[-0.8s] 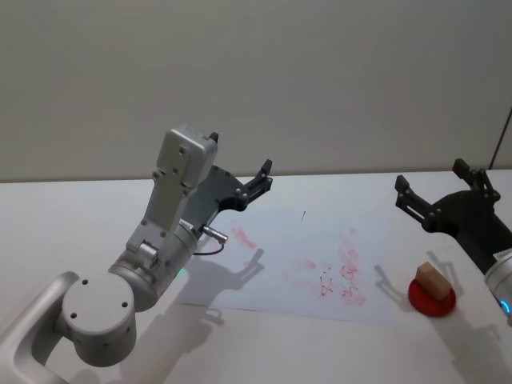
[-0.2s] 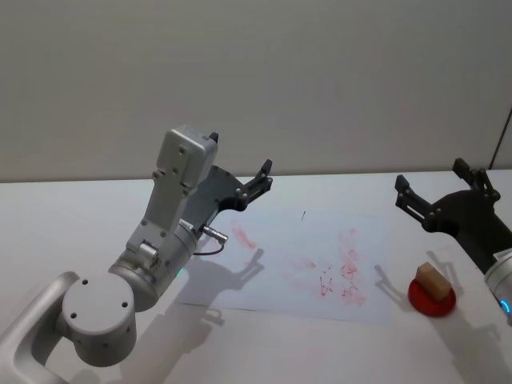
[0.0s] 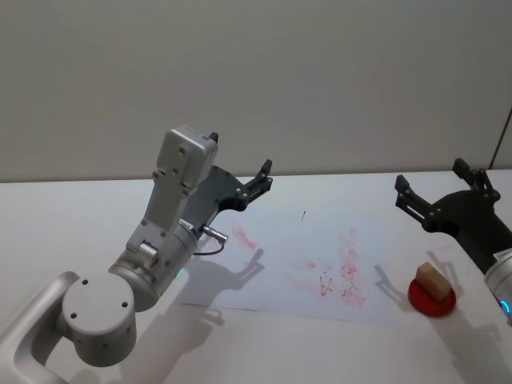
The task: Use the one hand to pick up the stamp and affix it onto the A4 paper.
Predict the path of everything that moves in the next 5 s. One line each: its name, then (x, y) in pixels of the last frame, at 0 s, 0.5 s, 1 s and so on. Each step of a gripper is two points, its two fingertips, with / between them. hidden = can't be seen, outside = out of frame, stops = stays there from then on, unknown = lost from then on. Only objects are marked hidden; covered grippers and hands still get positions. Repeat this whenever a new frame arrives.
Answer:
wooden block stamp: (433, 282) (433, 282) (433, 282) (433, 282) (433, 282) (433, 282) (433, 282) (433, 282) (435, 281) (428, 269) (404, 248)
robot's right gripper: (399, 183)/(453, 167) (399, 183)/(453, 167) (403, 188)/(457, 172) (425, 229)/(478, 213) (427, 265)/(478, 244) (410, 281)/(457, 256) (413, 288)/(459, 262) (415, 290)/(458, 266) (422, 286)/(447, 272) (428, 280)/(439, 274) (395, 245)/(405, 239)

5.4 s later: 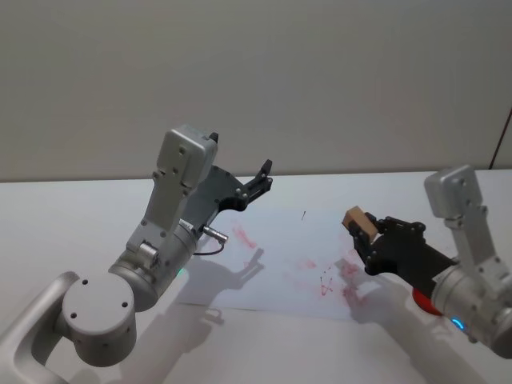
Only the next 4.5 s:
wooden block stamp: (359, 225) (341, 246) (326, 266) (324, 259) (328, 241) (366, 197) (423, 217) (431, 238) (439, 259) (446, 276)
robot's right gripper: (353, 229)/(363, 223) (334, 248)/(343, 242) (318, 267)/(328, 261) (317, 272)/(327, 266) (314, 242)/(324, 237) (360, 192)/(371, 188) (425, 224)/(437, 221) (441, 250)/(452, 246) (442, 273)/(453, 268) (435, 279)/(449, 273)

